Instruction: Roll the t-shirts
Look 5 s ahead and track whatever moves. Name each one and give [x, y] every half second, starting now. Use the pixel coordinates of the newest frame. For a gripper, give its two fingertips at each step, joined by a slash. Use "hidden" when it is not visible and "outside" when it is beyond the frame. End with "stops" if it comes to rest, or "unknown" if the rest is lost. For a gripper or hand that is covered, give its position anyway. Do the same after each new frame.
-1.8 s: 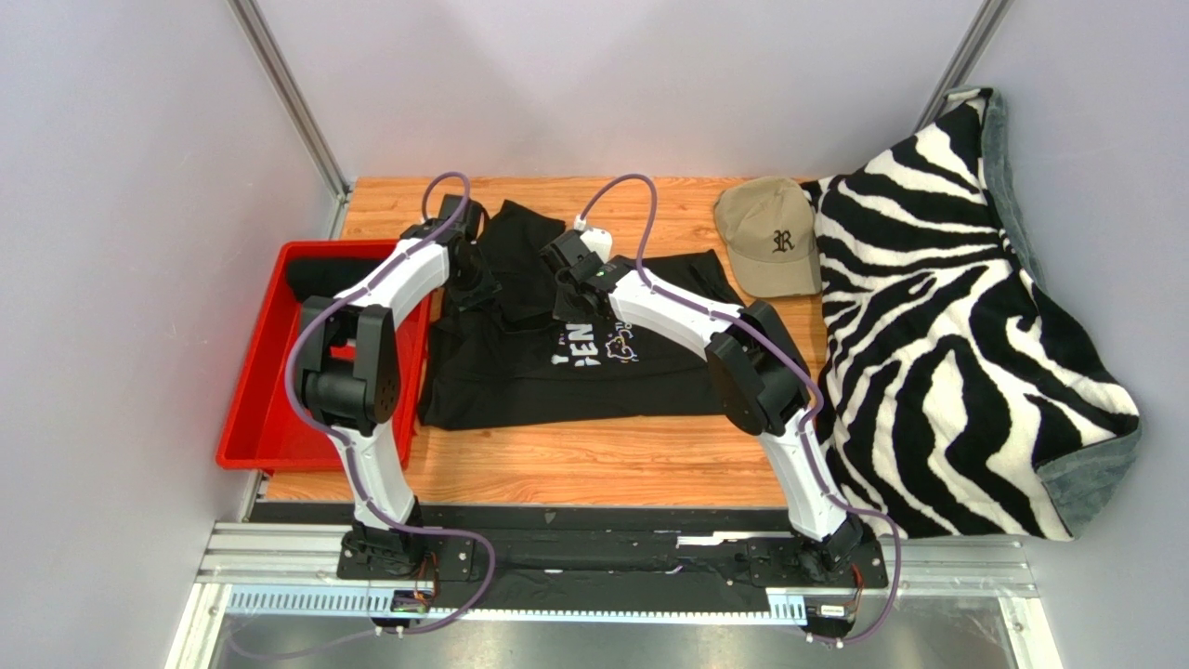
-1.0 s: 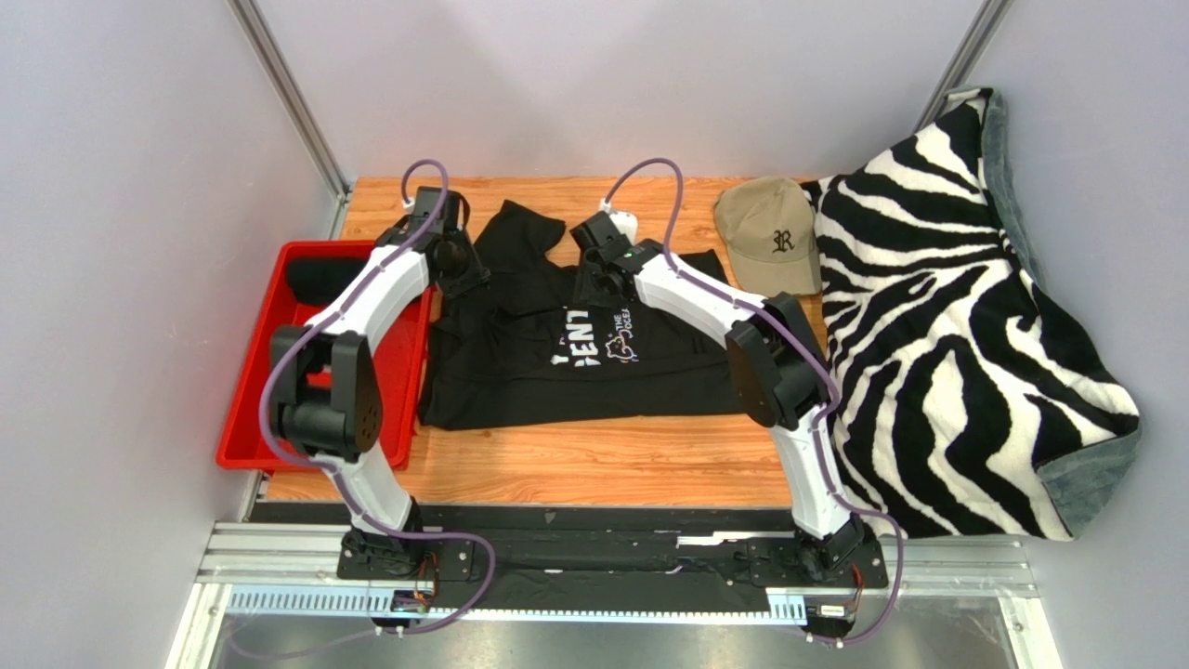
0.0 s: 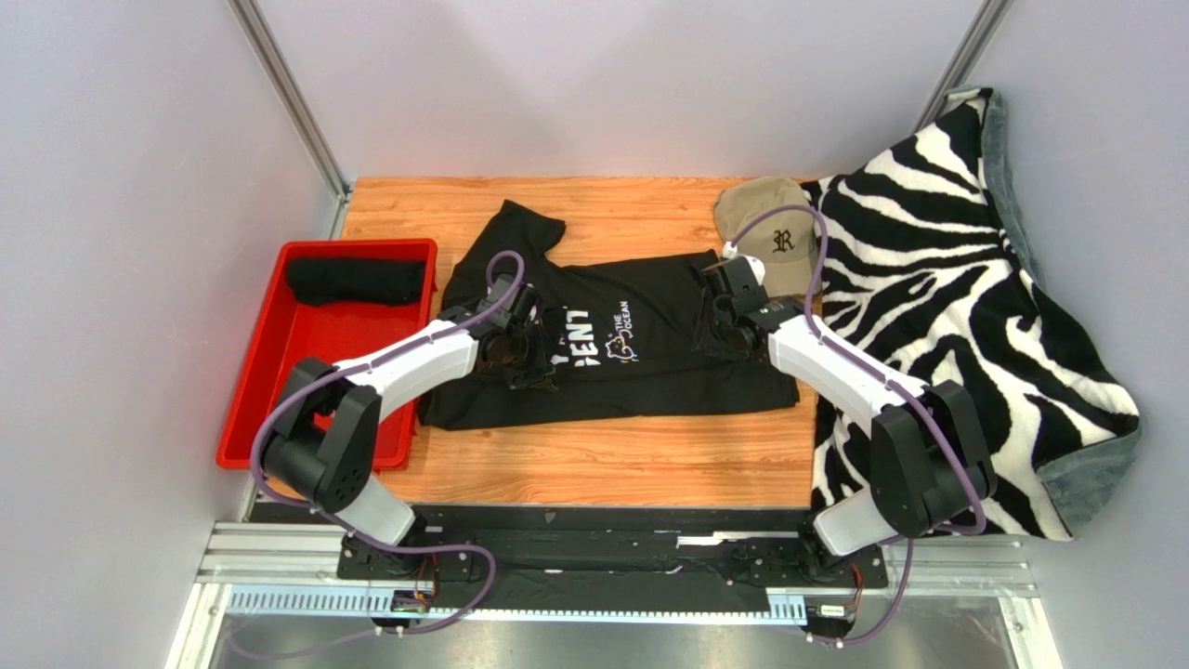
robot's left gripper: [555, 386]/[555, 386] [564, 368]/[564, 368] [550, 355]/[558, 353] [538, 362]/[552, 361] [534, 360]/[546, 359] [540, 346]/[540, 346] [536, 341]/[536, 341] [534, 341]/[534, 341] [519, 337]/[533, 335] [520, 386]/[520, 386] [524, 397]/[524, 397]
robot's right gripper: [699, 345]/[715, 348] [704, 369]/[720, 373] [707, 373]/[723, 376] [704, 371]/[721, 375] [704, 370]/[720, 374] [704, 372]/[720, 376] [714, 348]/[729, 353] [718, 355]/[732, 358] [739, 347]/[760, 355] [759, 378]/[777, 389] [781, 408]/[796, 424]

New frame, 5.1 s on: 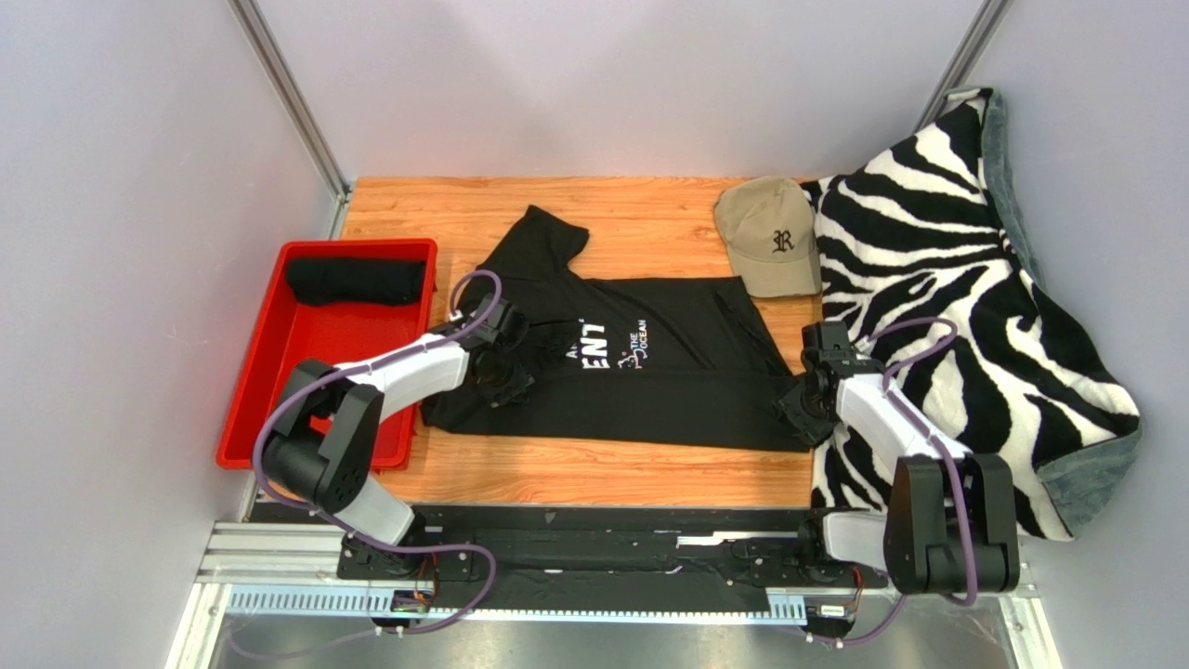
black t-shirt with white print: [602, 355] [599, 368] [598, 372] [598, 372] [598, 372] [598, 372] [598, 372] [598, 370] [602, 359] [605, 357] [620, 373]
robot's left gripper: [525, 401]/[525, 401] [512, 374]/[517, 372] [526, 236]/[542, 232] [500, 224]/[519, 221] [514, 230]/[533, 224] [533, 229]/[533, 229] [535, 227]/[535, 227] [532, 211]/[532, 211] [511, 183]/[511, 183] [506, 194]/[506, 194] [488, 278]/[488, 278]
robot's right gripper: [782, 415]/[797, 432] [765, 343]/[784, 356] [714, 294]/[731, 299] [710, 286]/[729, 288] [707, 286]/[726, 289] [709, 287]/[726, 289] [710, 299]/[725, 301] [735, 292]/[735, 292] [778, 280]/[778, 280] [790, 280]/[790, 280] [801, 313]/[801, 313]

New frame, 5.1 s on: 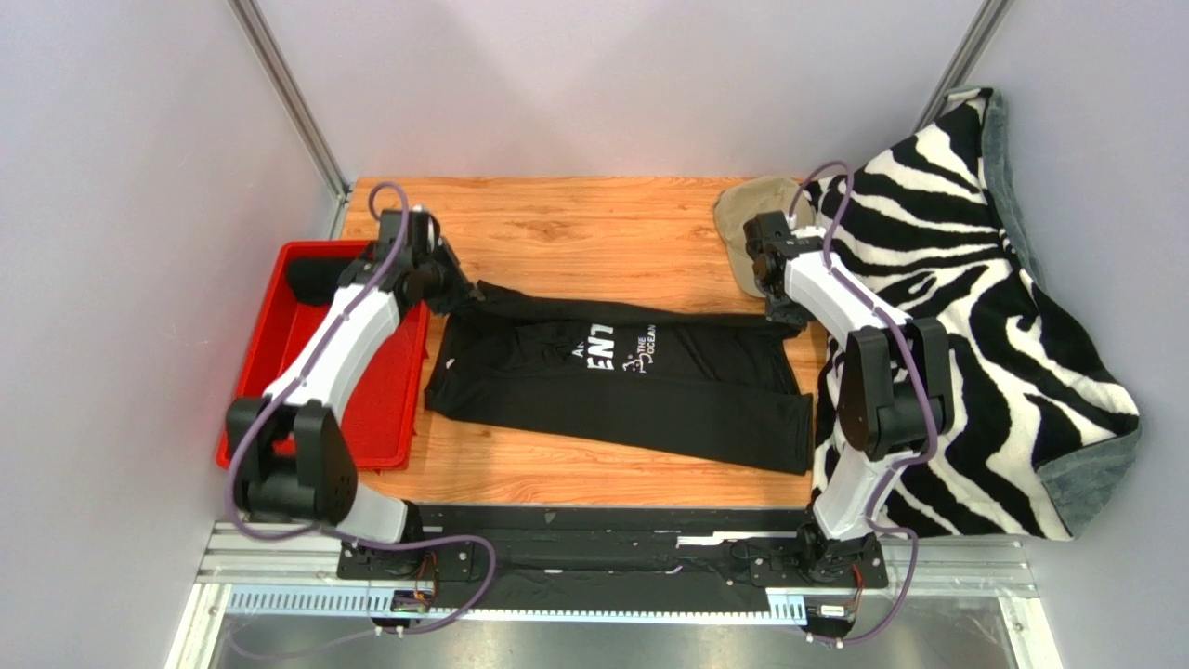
black t-shirt with white print: [624, 377] [628, 392] [628, 394] [628, 394] [626, 392] [617, 377] [604, 357] [604, 357] [604, 356] [601, 352] [590, 340]
robot's left gripper: [482, 297]/[482, 297] [460, 341]/[460, 341] [456, 360]/[458, 359] [470, 346]/[479, 340] [502, 358]/[502, 358] [530, 301]/[530, 301] [570, 251]/[582, 243] [542, 204]/[542, 204] [551, 320]/[551, 320] [549, 294]/[549, 294] [537, 274]/[541, 271]
robot's right gripper: [805, 325]/[805, 325] [810, 350]/[810, 350] [791, 381]/[801, 385] [771, 355]/[788, 363] [736, 371]/[752, 376] [703, 384]/[717, 390] [646, 377]/[661, 384] [703, 399]/[718, 404] [695, 418]/[709, 421] [713, 419]/[713, 419] [714, 438]/[727, 442]

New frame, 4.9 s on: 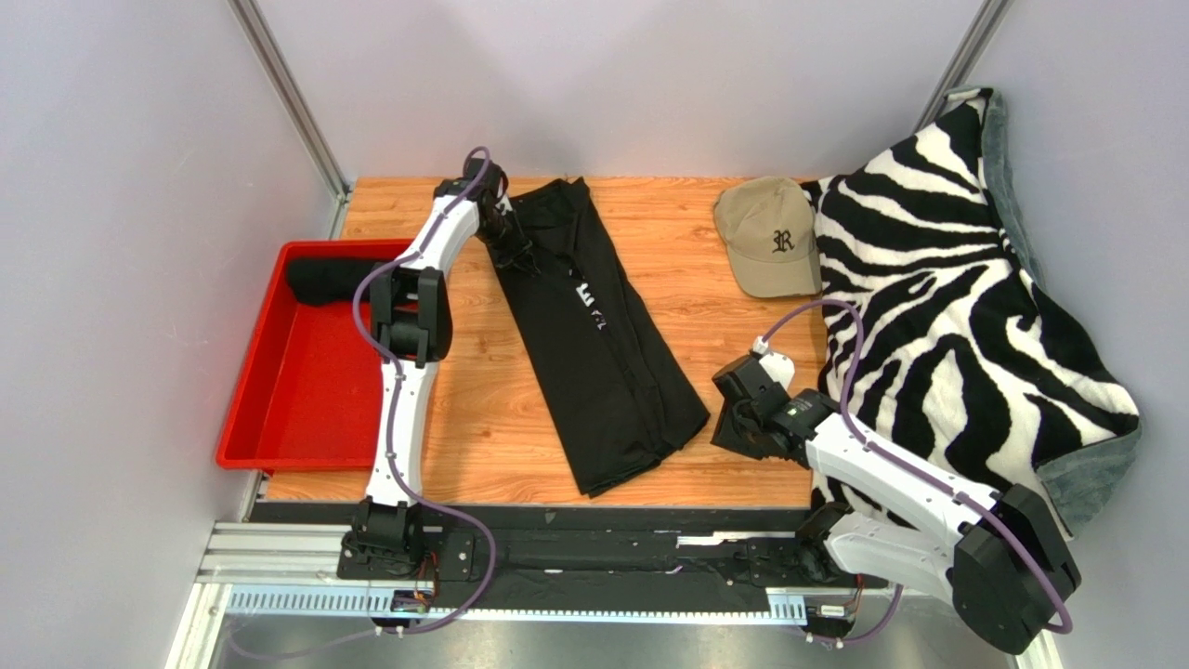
robot's left gripper: [537, 273]/[539, 272] [534, 264]/[546, 256] [573, 255]/[586, 250] [566, 268]/[578, 262] [575, 265]/[578, 264] [578, 266]/[578, 266] [581, 261]/[581, 261] [582, 253]/[582, 253] [584, 242]/[584, 242] stops
robot's right gripper: [717, 438]/[730, 443] [681, 419]/[694, 420] [674, 410]/[688, 409] [674, 411]/[688, 410] [670, 417]/[684, 415] [660, 431]/[674, 428] [681, 425]/[681, 425] [691, 413]/[691, 413] [715, 389]/[715, 389] [735, 399]/[742, 398] [729, 412]/[749, 414]

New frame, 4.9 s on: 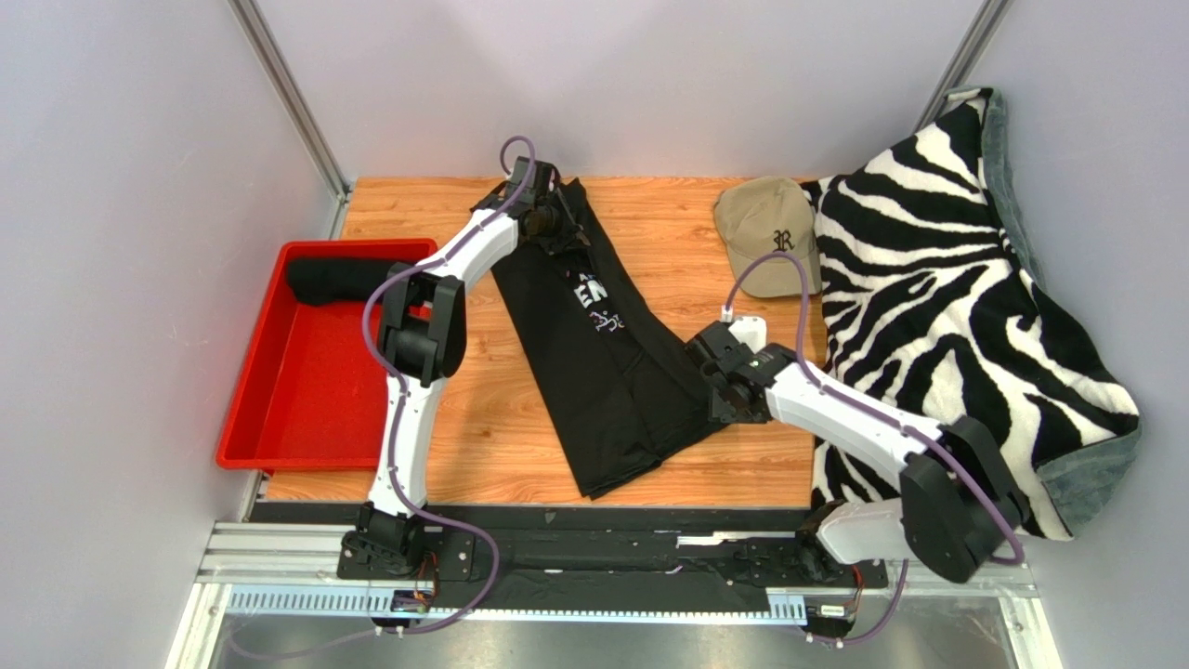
robot's right gripper: [727, 412]/[747, 413] [732, 387]/[752, 394] [731, 393]/[741, 397] [742, 398]/[756, 403] [761, 401]/[772, 406] [761, 392]/[773, 400] [749, 388]/[760, 398] [754, 389]/[754, 389] [755, 381]/[755, 381] [717, 405]/[717, 405] [683, 422]/[683, 422]

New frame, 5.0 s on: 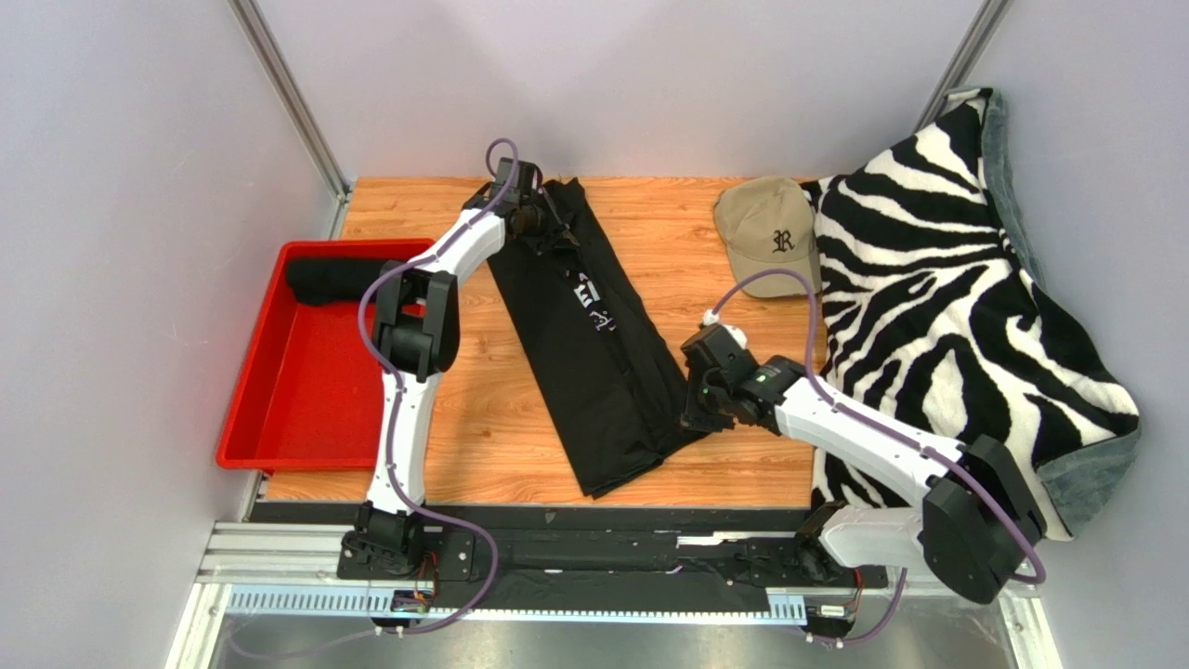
robot's left gripper: [576, 243]/[576, 243] [575, 242]/[575, 242] [571, 250]/[571, 250] [565, 260]/[569, 257] [637, 361]/[637, 361] [681, 399]/[681, 399] [696, 416]/[696, 416] [705, 435]/[705, 435] [693, 442]/[693, 442] [665, 428]/[665, 428] [664, 444]/[664, 444]
robot's right gripper: [683, 422]/[683, 422] [719, 395]/[719, 395] [725, 391]/[725, 391] [722, 394]/[722, 394] [724, 383]/[724, 383] [726, 383]/[726, 383] stops

